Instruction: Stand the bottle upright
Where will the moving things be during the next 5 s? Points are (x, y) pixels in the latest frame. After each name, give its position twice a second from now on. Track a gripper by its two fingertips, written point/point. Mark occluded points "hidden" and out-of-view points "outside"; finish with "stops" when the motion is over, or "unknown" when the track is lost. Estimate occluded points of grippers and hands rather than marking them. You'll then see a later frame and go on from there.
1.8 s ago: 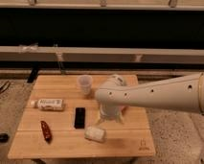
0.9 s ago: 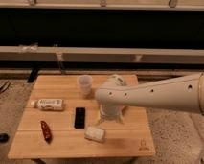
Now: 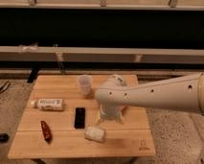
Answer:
robot's right gripper: (97, 124)/(121, 122) (93, 125)/(117, 120) (73, 129)/(93, 115) (58, 124)/(76, 108) (50, 116)/(66, 100) (44, 117)/(57, 99) (42, 115)/(54, 97) (42, 115)/(55, 97) (44, 116)/(56, 98) (45, 113)/(55, 95) (43, 113)/(51, 96)

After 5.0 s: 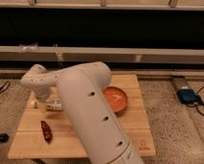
white plastic bottle: (49, 105) (49, 105) (49, 105) (49, 105) hidden hidden hidden hidden hidden (39, 98) (44, 97)
robot's right gripper: (43, 113)/(51, 96) (40, 113)/(46, 95) (40, 113)/(46, 95) (43, 112)/(48, 94) (43, 113)/(47, 95) (43, 115)/(46, 97) (45, 115)/(47, 97) (45, 113)/(47, 100) (43, 106)/(43, 103) (38, 99)/(39, 98) (40, 96)/(41, 95)

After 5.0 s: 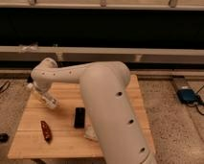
white plastic bottle: (44, 97) (46, 95) (48, 94) (48, 92) (48, 91) (48, 92) (48, 93) (49, 93) (50, 94) stops
robot's right gripper: (40, 96)/(41, 95) (43, 94)/(44, 93) (45, 93)/(46, 92) (45, 91)/(46, 90) (46, 90)/(47, 89) (44, 92)/(45, 91) (44, 93)/(47, 90) (41, 98)/(52, 85) (42, 100)/(54, 85) (43, 102)/(56, 86) (44, 102)/(57, 87)

